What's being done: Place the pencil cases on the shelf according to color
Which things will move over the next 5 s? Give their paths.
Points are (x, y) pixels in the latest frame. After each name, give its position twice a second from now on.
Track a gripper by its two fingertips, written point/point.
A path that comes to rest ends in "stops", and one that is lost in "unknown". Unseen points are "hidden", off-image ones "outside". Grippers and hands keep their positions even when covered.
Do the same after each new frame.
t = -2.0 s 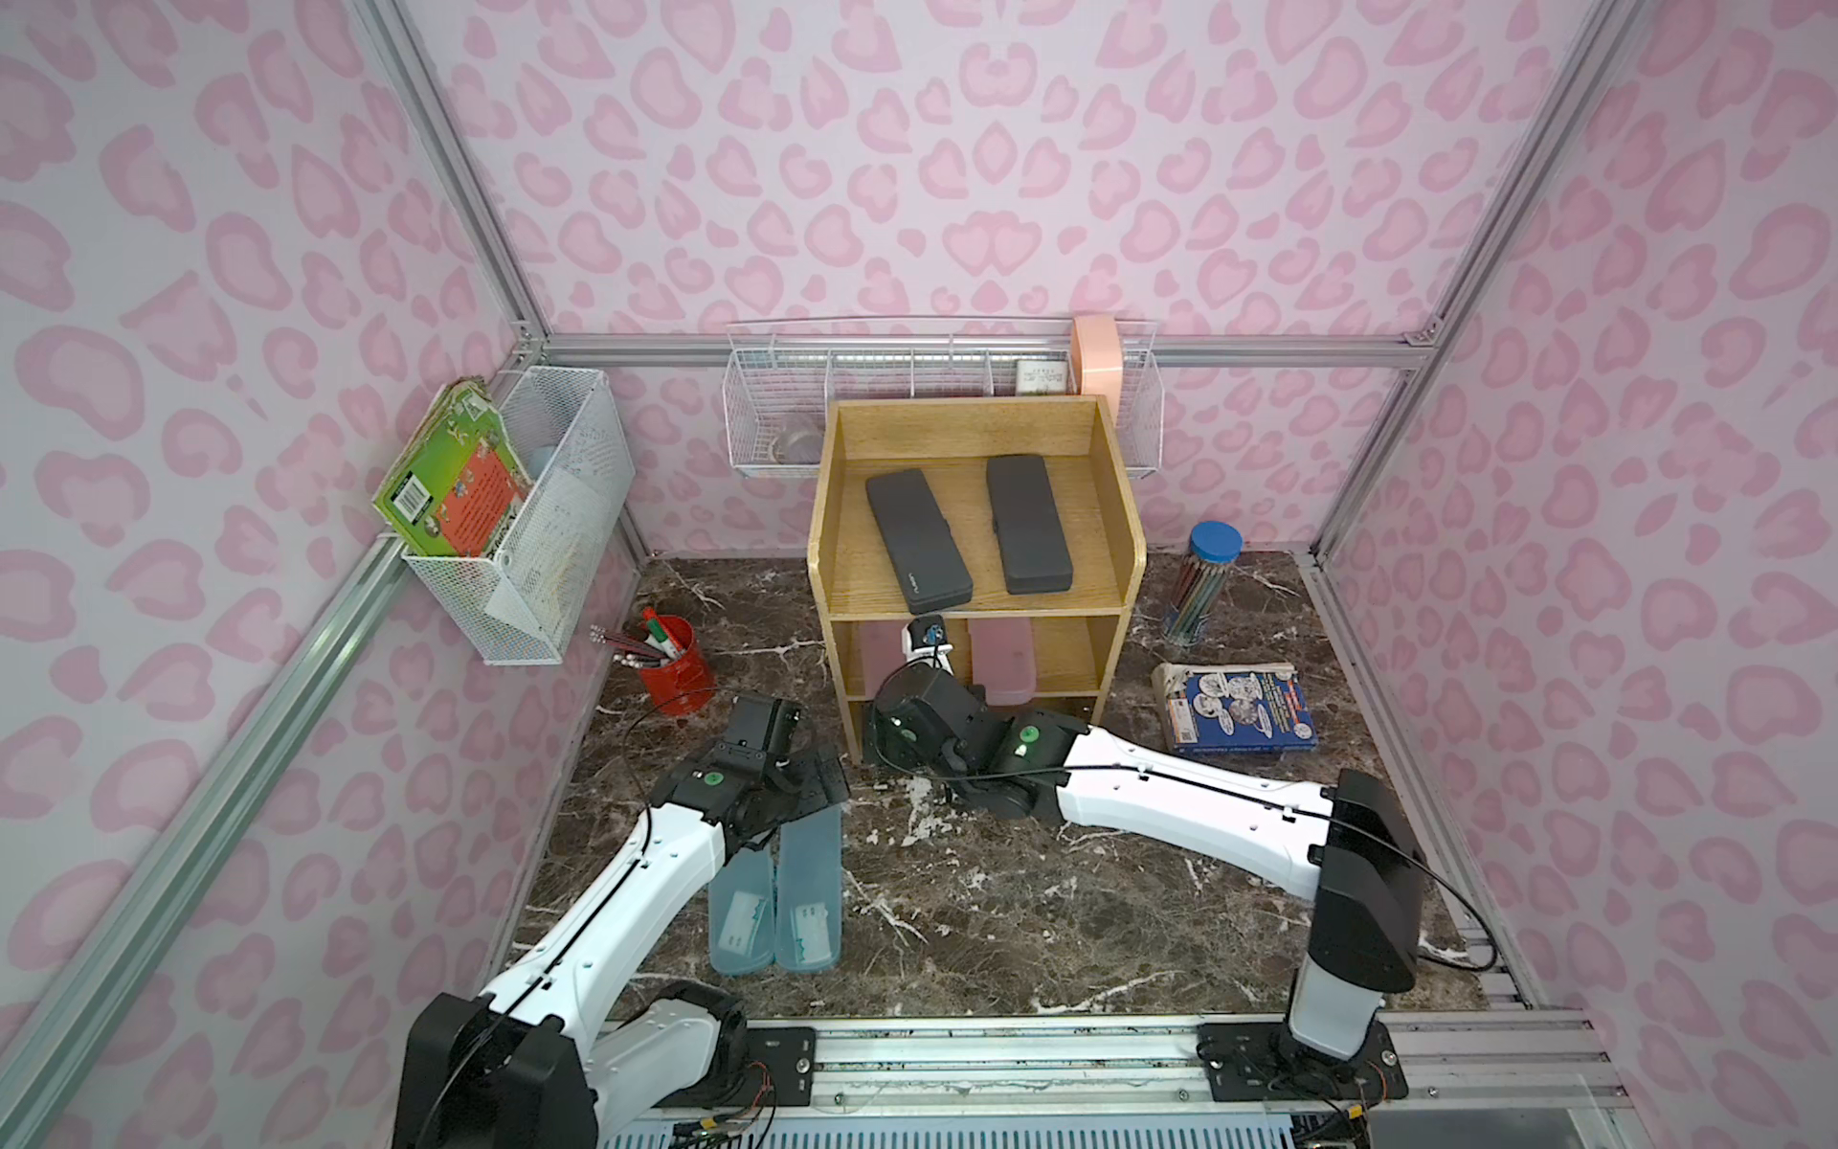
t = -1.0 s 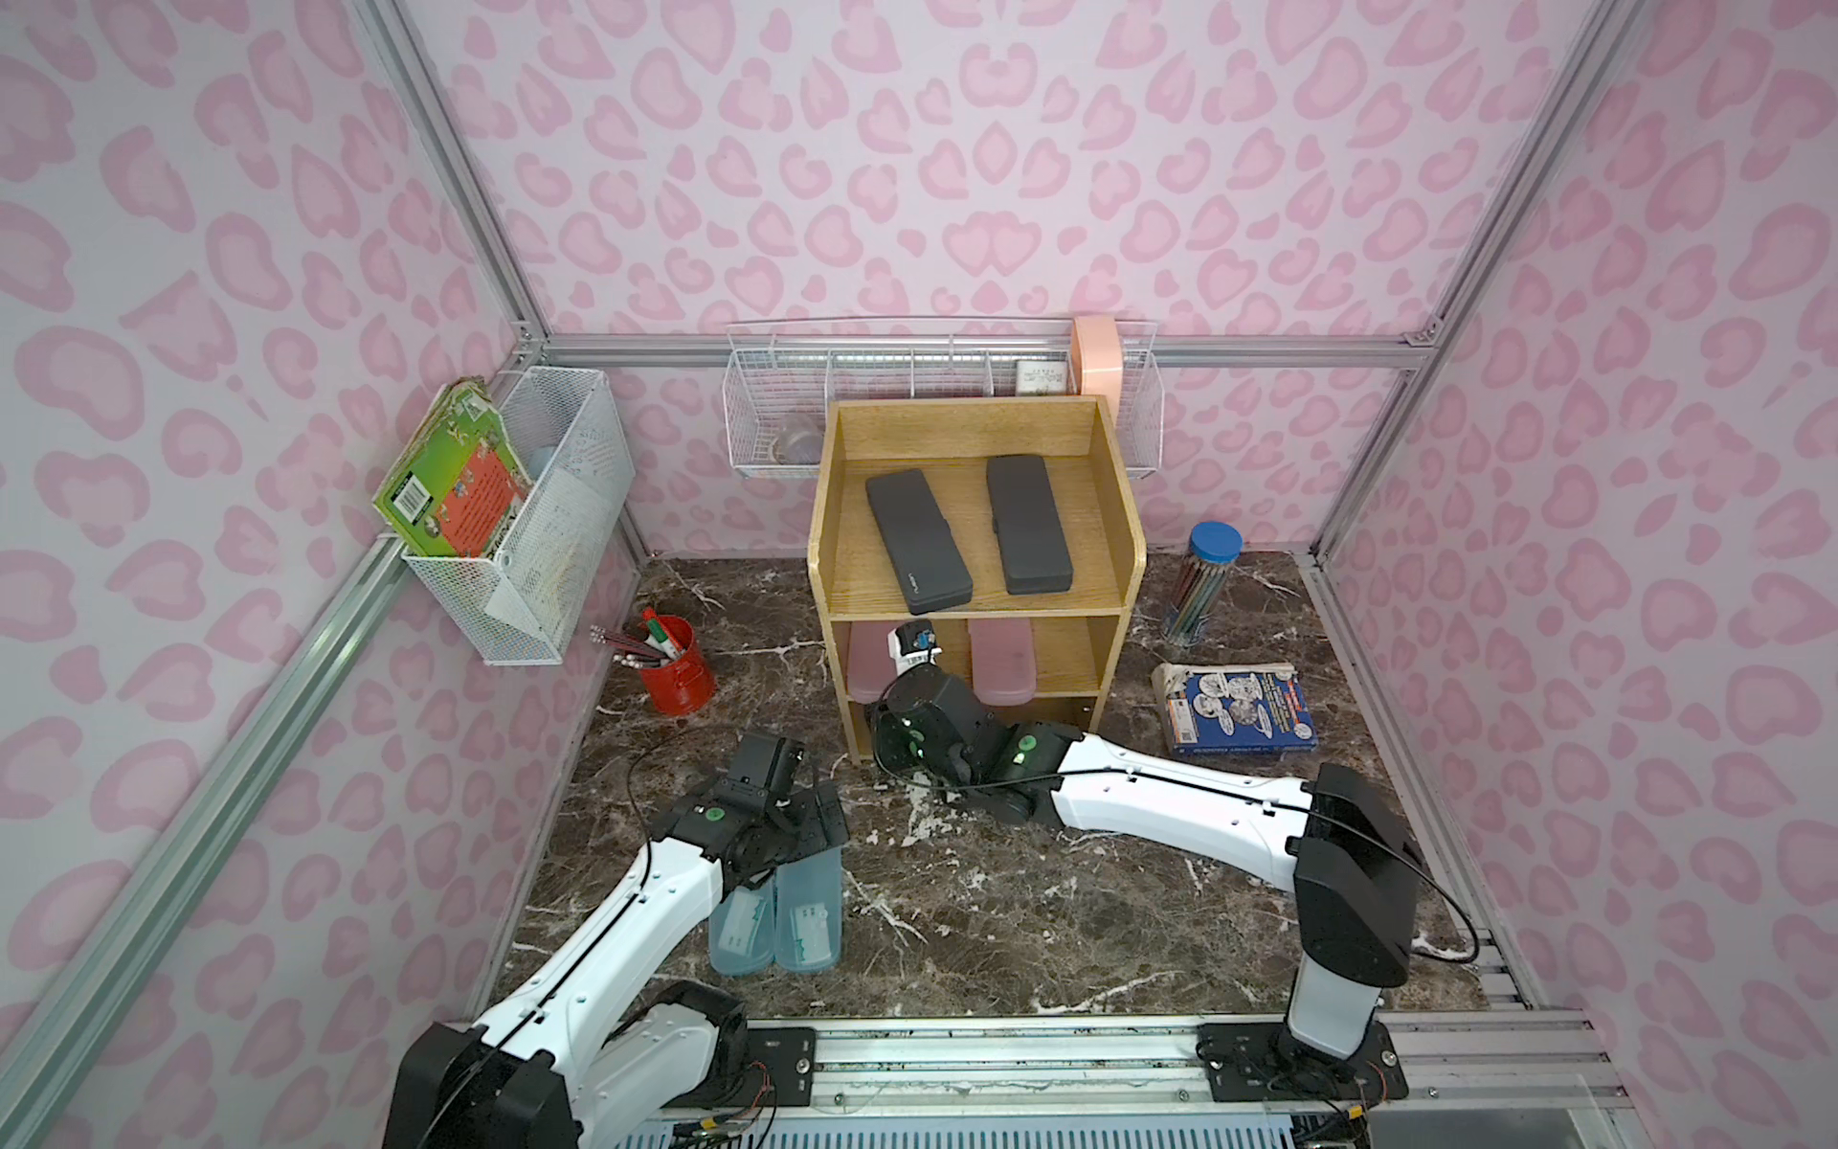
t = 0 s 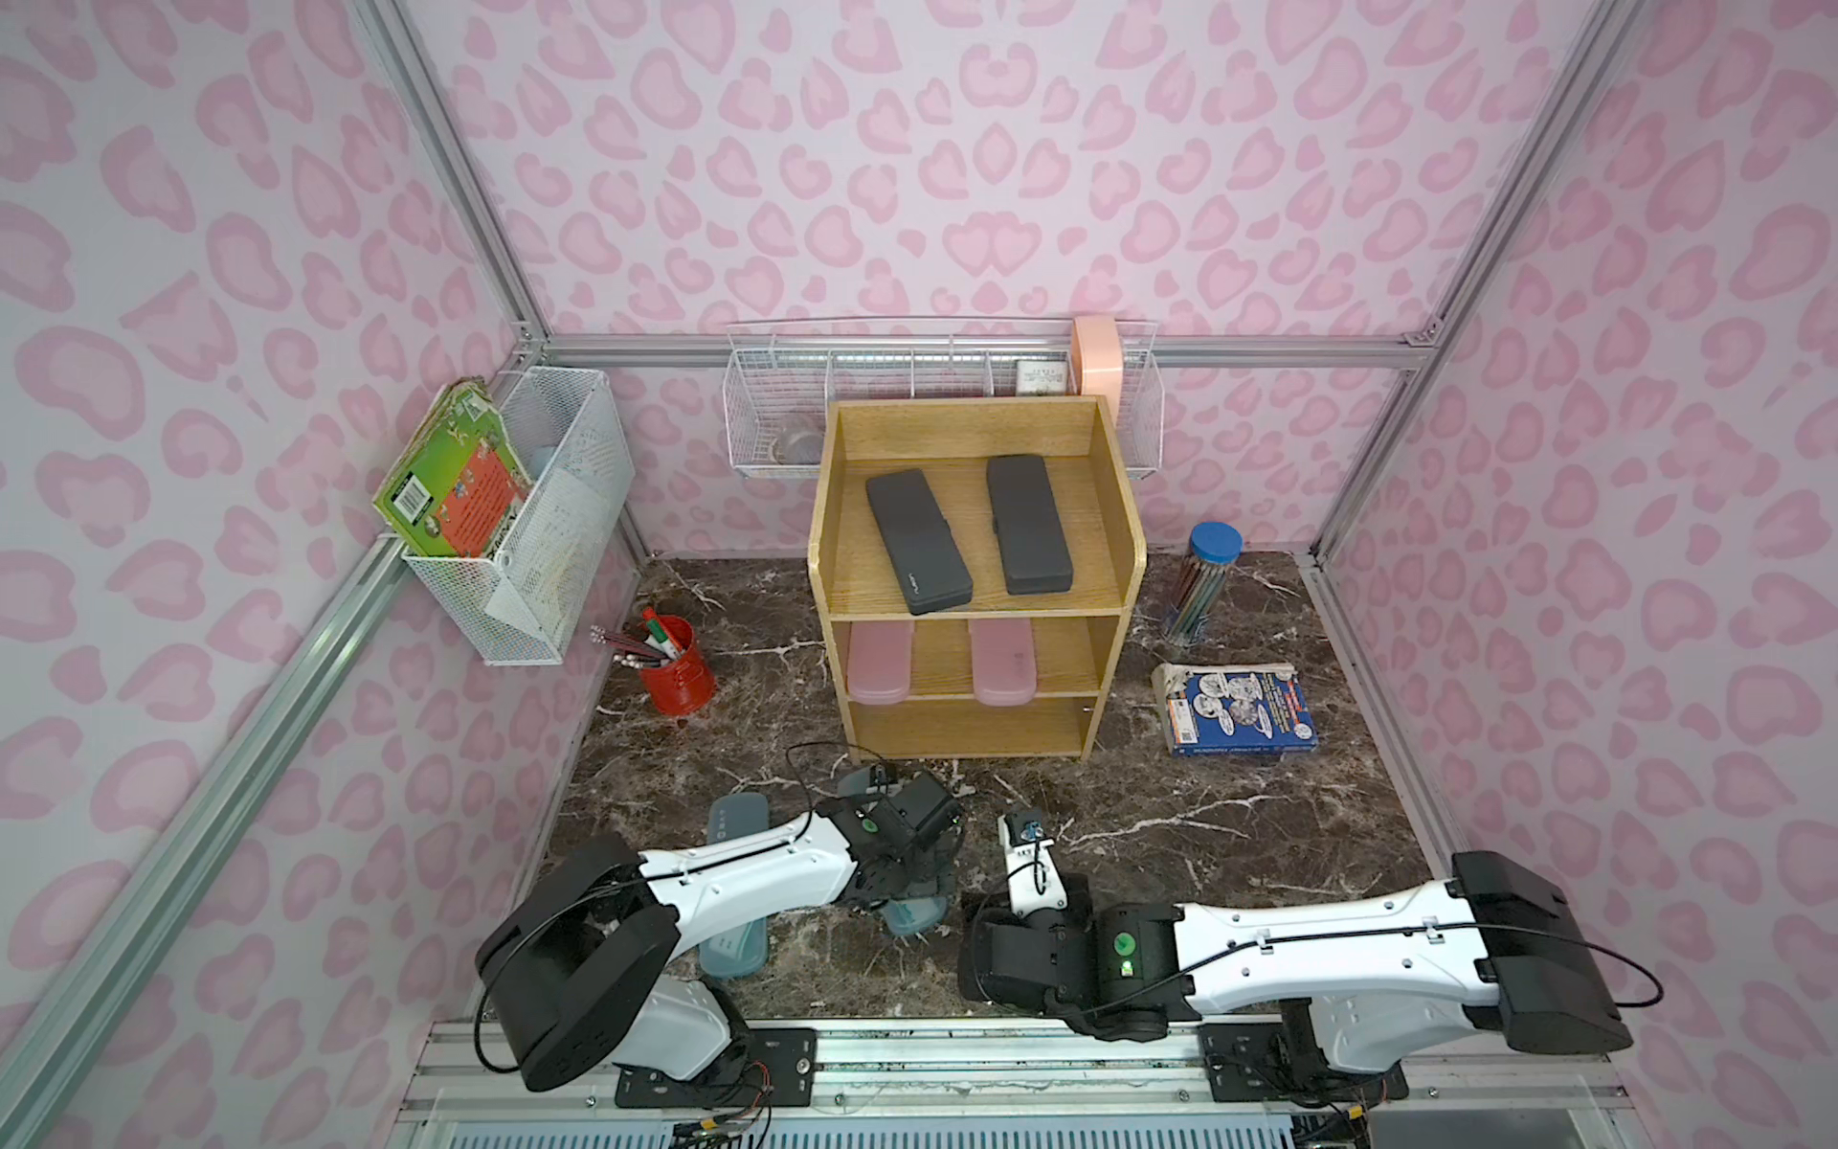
light blue pencil case: (890, 853) (910, 850) (910, 850) (910, 850) (910, 847) (908, 845) (905, 845) (905, 845) (914, 856) (974, 815) (1005, 770)
robot's left gripper: (866, 878)/(939, 868) (809, 856)/(889, 840) (720, 901)/(801, 877) (753, 902)/(830, 880) (788, 870)/(864, 848) (739, 861)/(818, 835) (726, 859)/(807, 835) (730, 853)/(811, 829) (719, 852)/(801, 827) (723, 844)/(804, 820) (721, 838)/(798, 809)
robot's right gripper: (964, 897)/(1037, 881) (988, 867)/(1066, 860) (871, 858)/(947, 843) (900, 882)/(974, 866) (962, 888)/(1037, 873) (916, 909)/(979, 866) (917, 921)/(971, 867) (911, 923)/(959, 873) (917, 924)/(960, 885) (971, 891)/(1023, 866) (989, 823)/(1041, 811)

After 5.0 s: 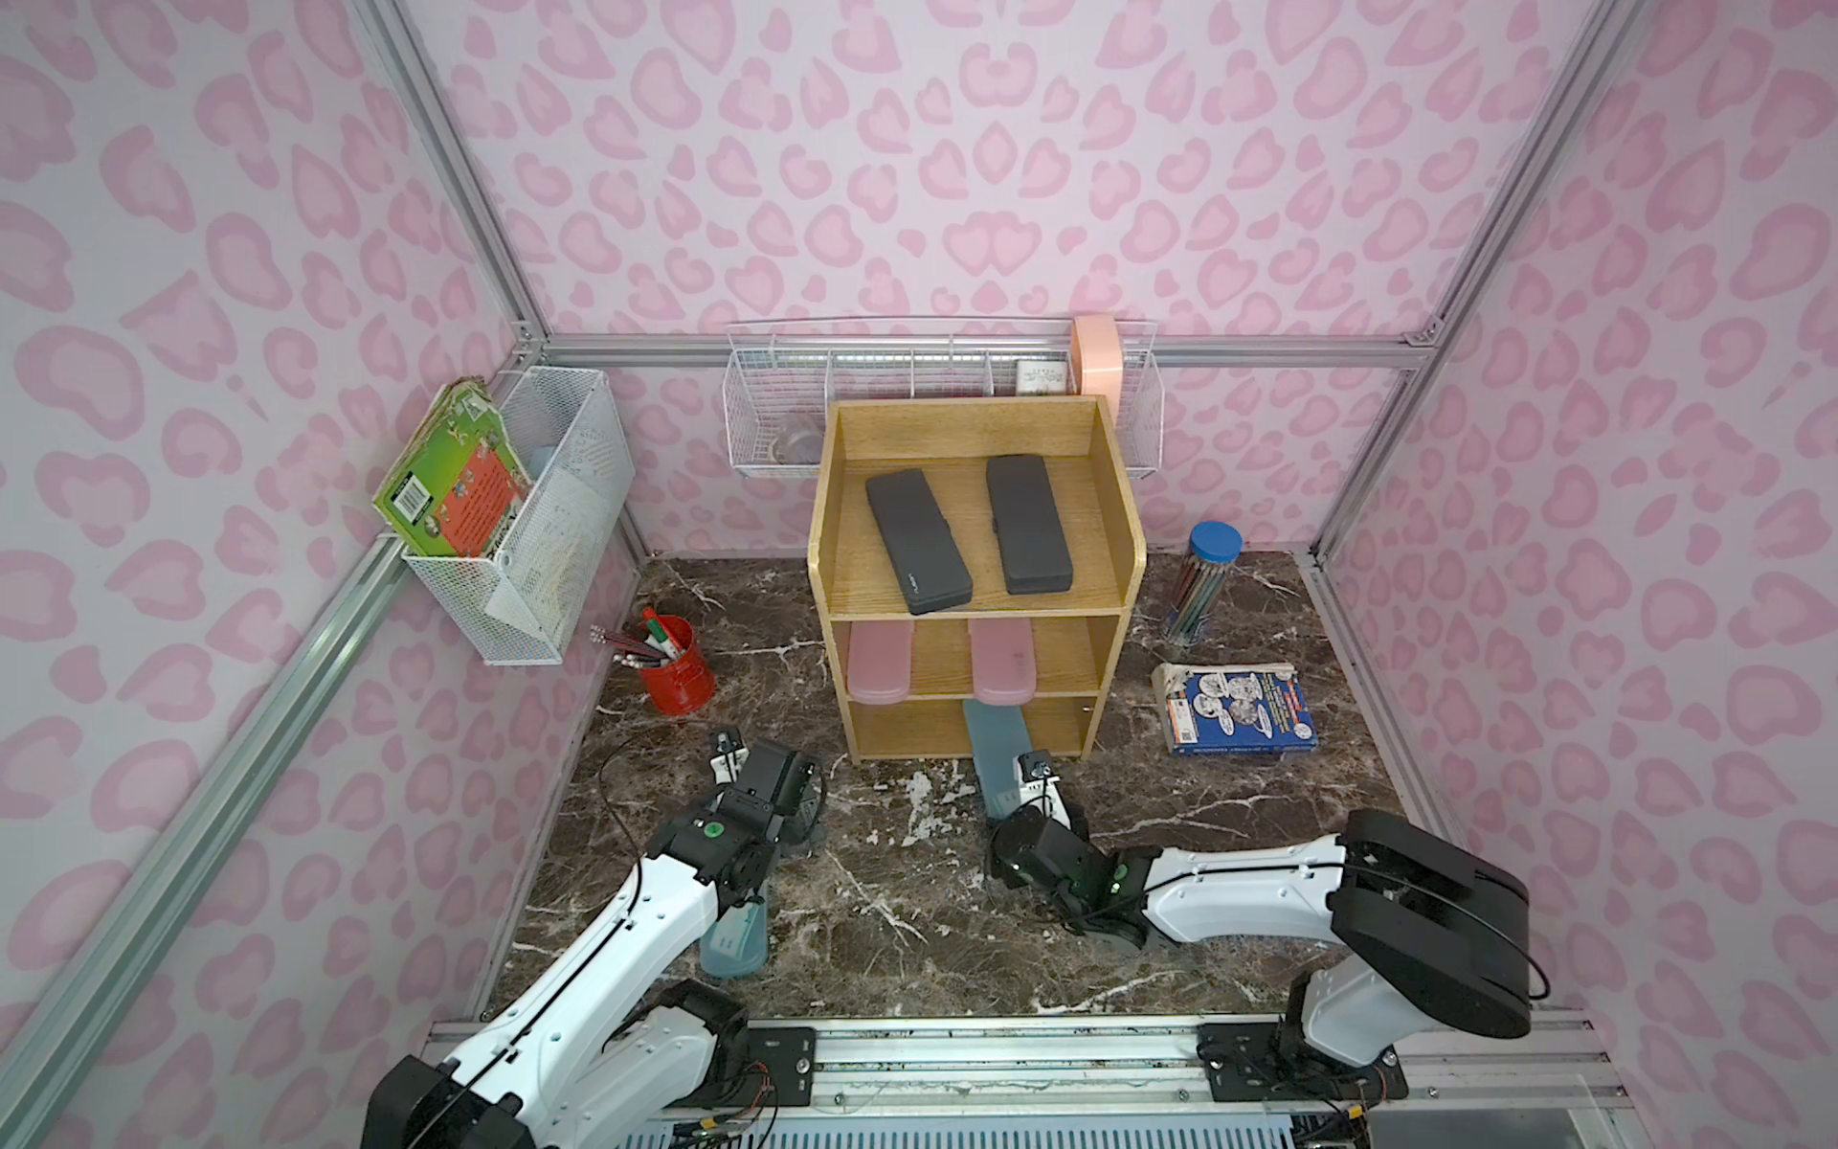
light blue pencil case: (1005, 770) (1005, 730) stops
light blue pencil case: (735, 885) (735, 885) (735, 885) (735, 885) (735, 885) (735, 885) (735, 885) (735, 885) (735, 885) (775, 853) (802, 842)
robot's left gripper: (721, 838)/(798, 809) (713, 868)/(789, 834) (717, 893)/(791, 856) (729, 902)/(800, 872) (769, 883)/(843, 855) (733, 899)/(803, 864) (799, 867)/(865, 841) (741, 880)/(816, 846) (698, 920)/(771, 874) (754, 891)/(821, 854) (800, 876)/(871, 841)
robot's right gripper: (989, 823)/(1041, 811) (983, 773)/(1033, 768) (972, 784)/(1040, 777) (976, 845)/(1050, 833) (1019, 855)/(1093, 846) (1021, 858)/(1095, 847) (1024, 861)/(1099, 850) (1011, 865)/(1085, 851) (979, 858)/(1053, 840) (992, 878)/(1067, 860) (982, 875)/(1056, 850)

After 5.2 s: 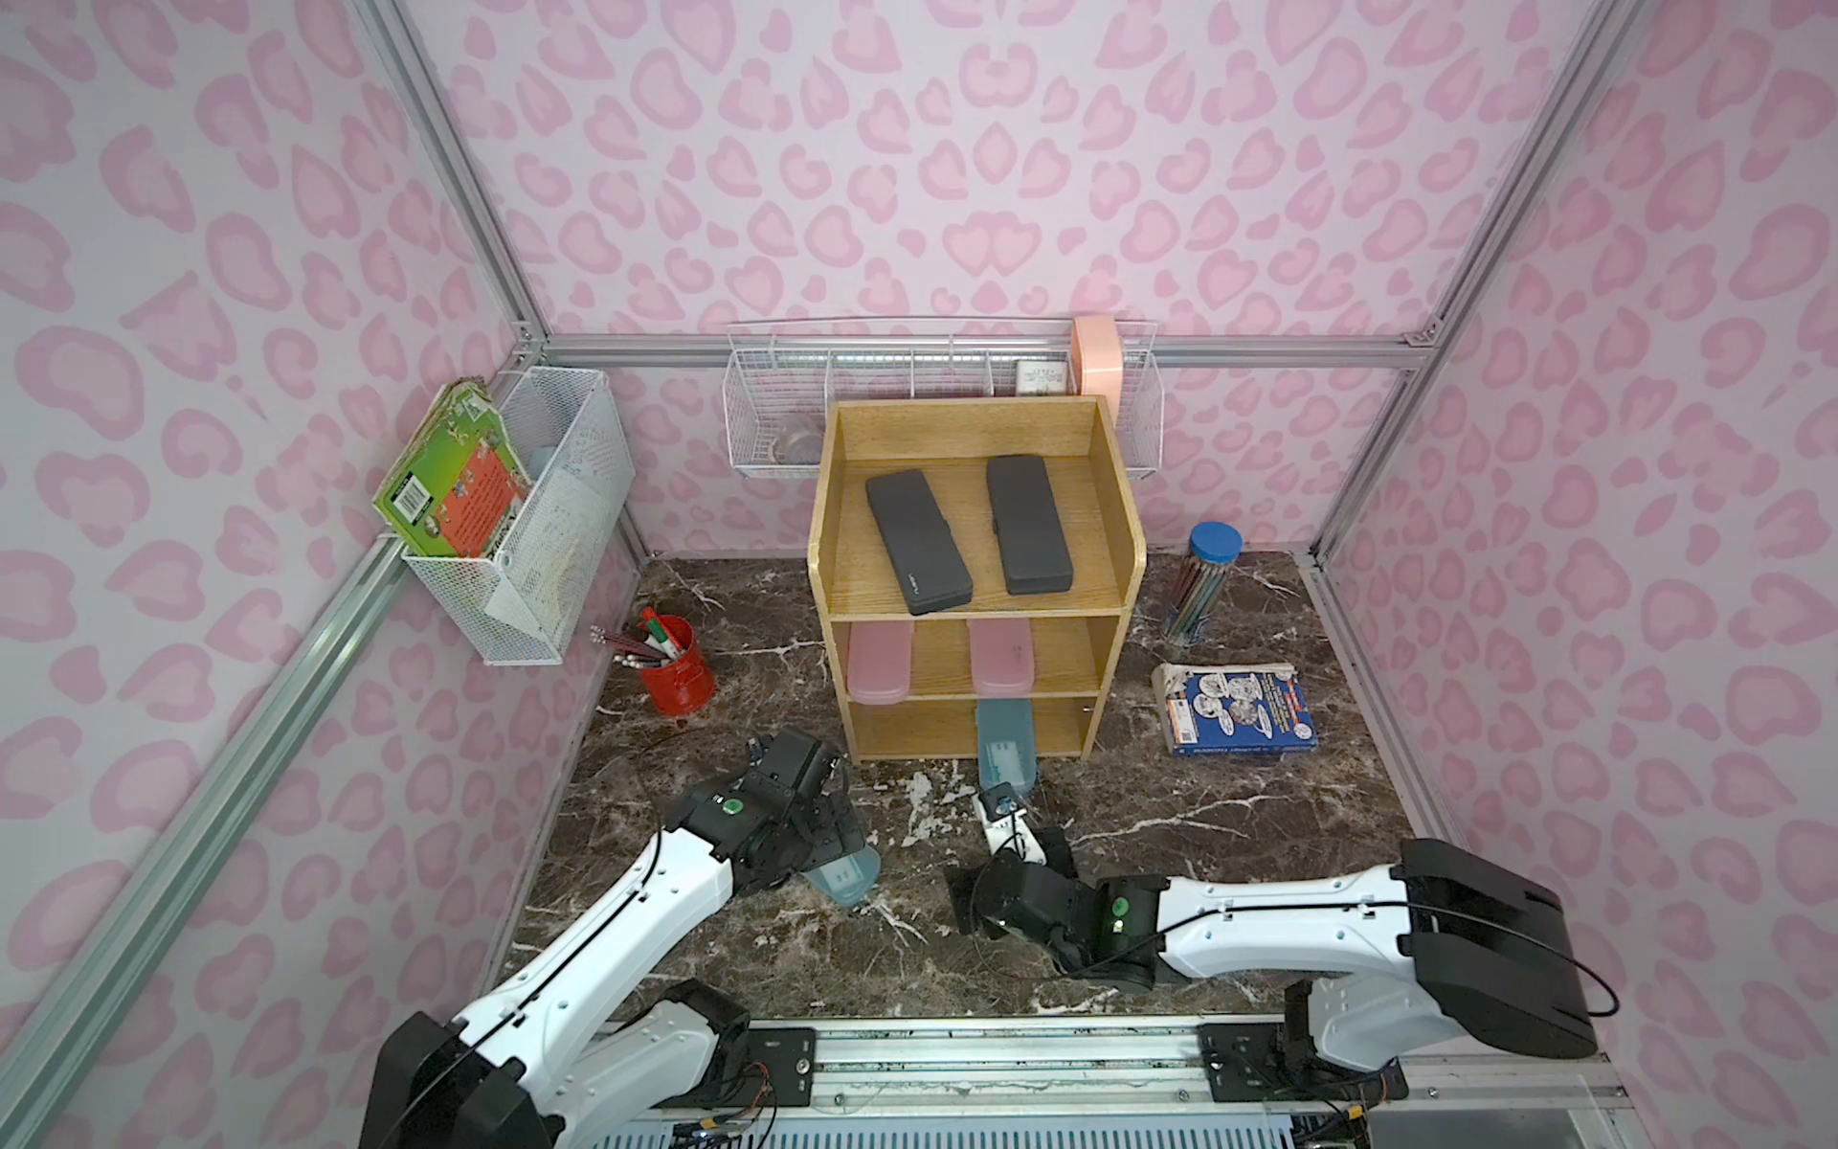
light blue pencil case: (813, 839) (813, 839) (813, 839) (813, 836) (837, 848) (888, 867) (932, 840) (928, 763) (909, 737) stops
robot's left gripper: (771, 862)/(846, 829) (701, 873)/(775, 827) (684, 874)/(755, 823) (682, 868)/(753, 816) (676, 858)/(748, 805) (669, 849)/(743, 797) (672, 842)/(746, 791) (682, 826)/(754, 777) stops
robot's right gripper: (946, 874)/(1016, 840) (839, 913)/(889, 850) (826, 909)/(873, 846) (811, 890)/(855, 836) (837, 892)/(870, 853) (899, 923)/(938, 880) (944, 903)/(992, 873) (909, 801)/(959, 792) (878, 770)/(938, 768) (892, 794)/(958, 787) (929, 822)/(962, 818)

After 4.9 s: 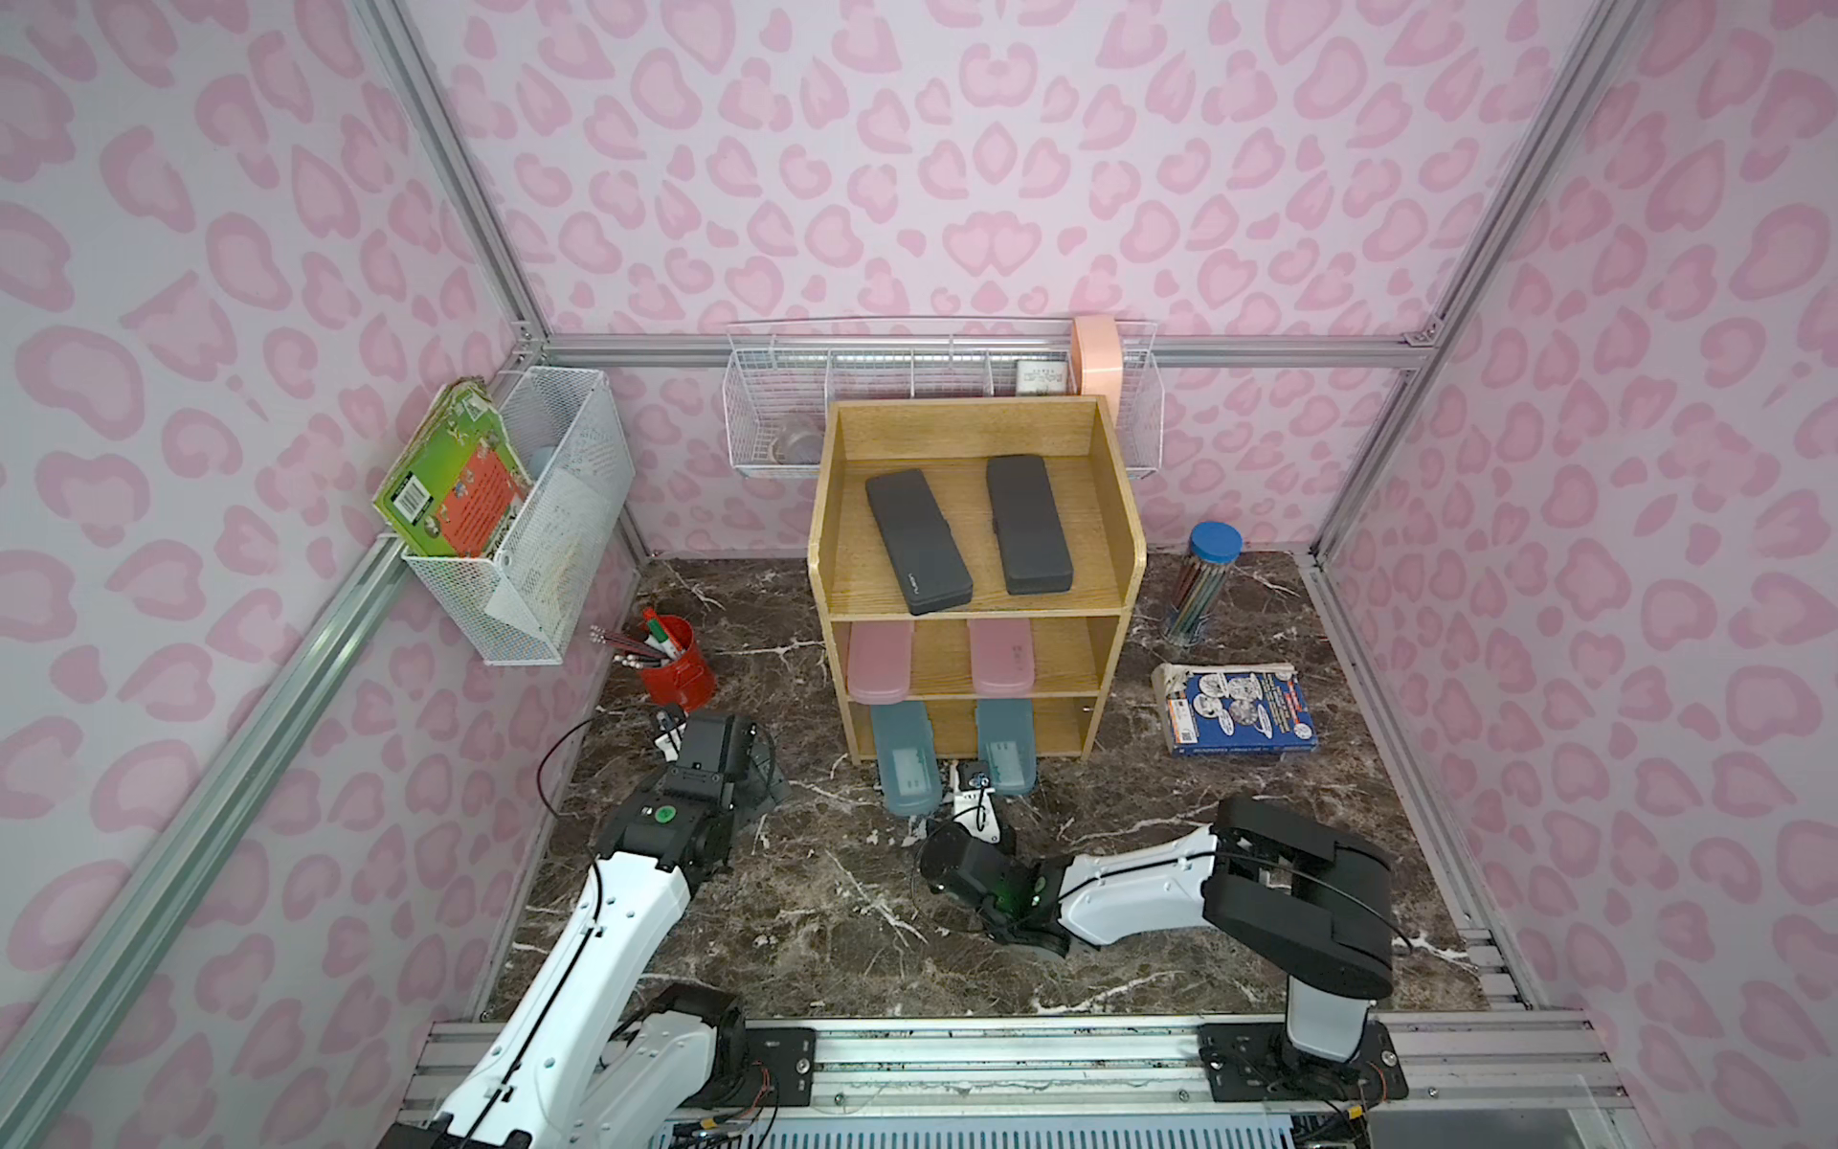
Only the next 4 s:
robot's left gripper: (689, 815)/(763, 771) (693, 816)/(766, 773) (691, 803)/(766, 763) (701, 740)/(775, 724) (709, 716)/(781, 709) stops
robot's right gripper: (928, 822)/(962, 818) (900, 786)/(931, 782) (930, 797)/(1001, 789) (1144, 697)/(1223, 708) (1229, 672)/(1310, 684) (1247, 664)/(1330, 677) (1237, 697)/(1317, 710) stops

